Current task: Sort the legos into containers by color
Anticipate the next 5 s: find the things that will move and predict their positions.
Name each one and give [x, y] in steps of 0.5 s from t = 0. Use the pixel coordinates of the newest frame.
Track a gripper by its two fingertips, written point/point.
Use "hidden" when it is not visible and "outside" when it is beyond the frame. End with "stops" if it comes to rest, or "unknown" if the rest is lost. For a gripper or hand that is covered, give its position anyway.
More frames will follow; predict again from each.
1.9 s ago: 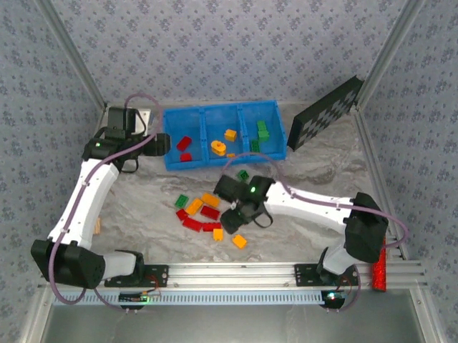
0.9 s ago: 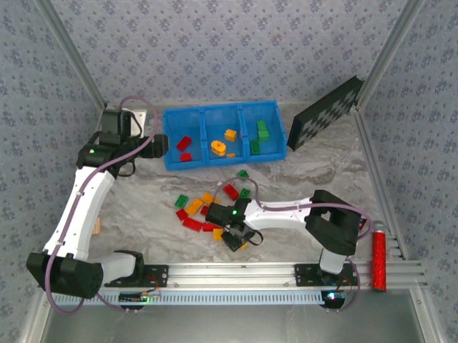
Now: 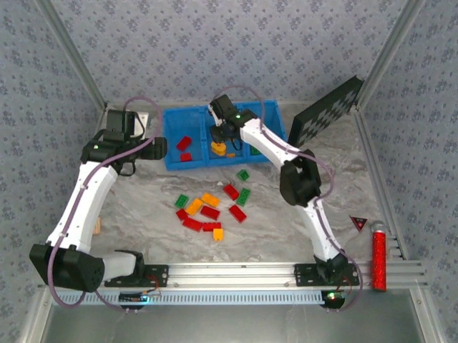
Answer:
long green brick: [243, 197] [243, 197] [243, 197] [243, 197] [243, 197] [242, 197] [243, 199] [251, 202] [262, 162] [264, 137] [265, 139]
robot's right gripper: [217, 135]/[224, 133] [218, 131]/[227, 128] [217, 138]/[229, 134] [241, 174]/[257, 178] [237, 182]/[251, 189] [237, 191]/[250, 197] [238, 192]/[247, 197] [243, 199]/[251, 201] [263, 155]/[271, 154] [261, 132]/[268, 130] [261, 134]/[273, 132]

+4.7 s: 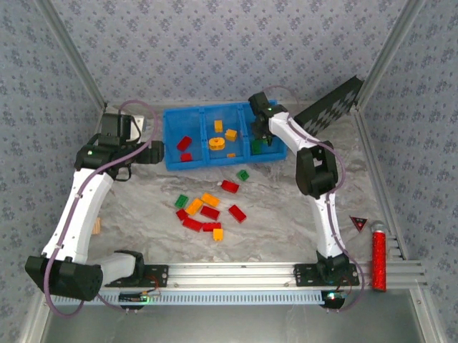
small green square brick: [243, 175] [243, 175] hidden hidden hidden hidden hidden hidden hidden [255, 136] [255, 136]
long red brick: [230, 186] [230, 186] [230, 186] [230, 186] [230, 186] [230, 186] [230, 186] [230, 187] [230, 187] [230, 187] [222, 179]
robot's left gripper: [131, 148]/[158, 149] [131, 147]/[158, 148] [132, 148]/[159, 149] [130, 153]/[157, 154] [129, 153]/[157, 154] [140, 160]/[167, 160] [190, 188]/[211, 180] [213, 199]/[230, 186] [221, 189]/[236, 176] [222, 193]/[234, 182] [223, 193]/[228, 188]
robot's right gripper: [261, 134]/[271, 132] [259, 136]/[272, 133] [241, 175]/[255, 166] [237, 180]/[250, 171] [241, 176]/[248, 172] [258, 156]/[265, 153] [267, 129]/[273, 127] [264, 129]/[272, 127] [259, 128]/[271, 125] [263, 118]/[275, 114] [266, 118]/[278, 115]

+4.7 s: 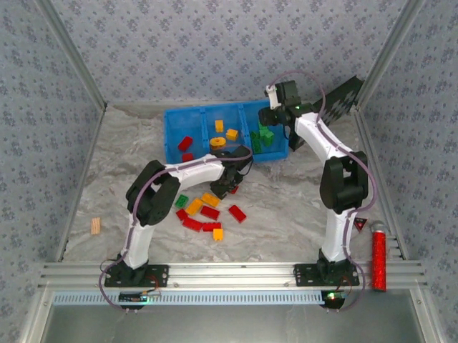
long red brick: [230, 187] [217, 174] [204, 160] [192, 146] [199, 145] [200, 145] [200, 145] [200, 145] [200, 145] hidden [200, 145]
long red brick: [238, 213] [238, 213] [238, 213] [238, 213] [238, 213] [238, 213] [238, 213] [240, 213] [240, 214] [223, 180] [197, 150]
robot's left gripper: [222, 193]/[232, 184] [221, 190]/[226, 186] [191, 141]/[196, 137] [188, 147]/[193, 143] [185, 143]/[195, 137] [184, 138]/[196, 130] [216, 206]/[232, 198] [232, 216]/[246, 209] [236, 216]/[241, 213] [223, 191]/[229, 188] [189, 137]/[195, 134]
robot's right gripper: [264, 116]/[276, 113] [269, 119]/[282, 116] [271, 121]/[285, 119] [257, 122]/[271, 118] [250, 108]/[265, 103] [247, 114]/[261, 108] [276, 133]/[293, 129] [292, 136]/[309, 134] [294, 136]/[311, 135] [289, 141]/[307, 139] [237, 180]/[253, 168]

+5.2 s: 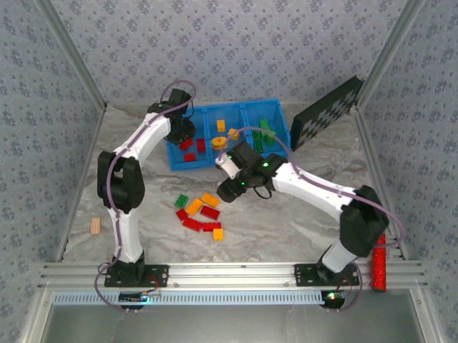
long red brick: [186, 139] [188, 144] [189, 149] stops
long red brick: [210, 212] [210, 212] [210, 212] [210, 213] [210, 213] [211, 213] [214, 214] [222, 203] [226, 182] [228, 179] [230, 176]
robot's left gripper: [183, 140]/[189, 137] [183, 143]/[192, 139] [183, 144]/[194, 138] [172, 120]/[186, 113] [158, 128]/[173, 119] [147, 128]/[163, 118] [147, 131]/[164, 121] [152, 138]/[167, 128] [187, 172]/[198, 165] [187, 165]/[198, 160] [185, 167]/[198, 163]
robot's right gripper: [223, 192]/[236, 179] [207, 197]/[217, 182] [205, 199]/[214, 185] [207, 204]/[215, 190] [207, 207]/[214, 195] [208, 205]/[213, 198] [211, 206]/[218, 195] [221, 196]/[231, 186] [218, 162]/[231, 157] [221, 165]/[235, 163] [227, 174]/[243, 179]

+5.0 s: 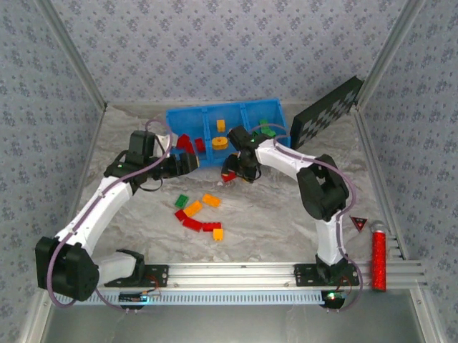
long red brick: [230, 176] [233, 181] [237, 186] [240, 191] [244, 194] [247, 195] [248, 194] [204, 132] [186, 144] stops
robot's left gripper: [185, 167]/[198, 163] [180, 170]/[194, 169] [177, 171]/[192, 170] [177, 171]/[192, 170] [177, 171]/[192, 171] [177, 169]/[192, 169] [177, 169]/[192, 169] [167, 178]/[184, 177] [162, 193]/[179, 190] [163, 198]/[180, 192] [172, 200]/[190, 192]
robot's right gripper: [228, 174]/[243, 179] [228, 174]/[241, 181] [228, 173]/[238, 177] [239, 188]/[249, 190] [238, 190]/[256, 193] [236, 192]/[254, 197] [245, 196]/[252, 197] [204, 136]/[210, 132] [192, 150]/[196, 145] [188, 155]/[196, 144] [198, 139]/[208, 127]

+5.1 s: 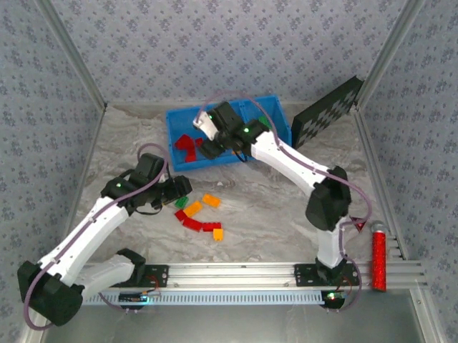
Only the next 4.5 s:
long orange brick: [211, 200] [211, 200] [211, 200] [211, 200] [222, 170] [231, 135] [233, 144] [236, 147] stops
robot's left gripper: [171, 198]/[188, 189] [161, 184]/[177, 172] [157, 176]/[173, 164] [159, 177]/[175, 165] [156, 179]/[173, 168] [157, 182]/[175, 171] [159, 182]/[176, 170] [158, 180]/[175, 168] [154, 173]/[171, 162] [155, 178]/[172, 168]
robot's right gripper: [204, 148]/[215, 136] [211, 198]/[221, 182] [208, 211]/[217, 195] [212, 205]/[216, 196] [224, 181]/[228, 175] [228, 132]/[233, 128] [226, 142]/[236, 134] [223, 159]/[241, 155] [216, 219]/[238, 218] [212, 231]/[231, 230]

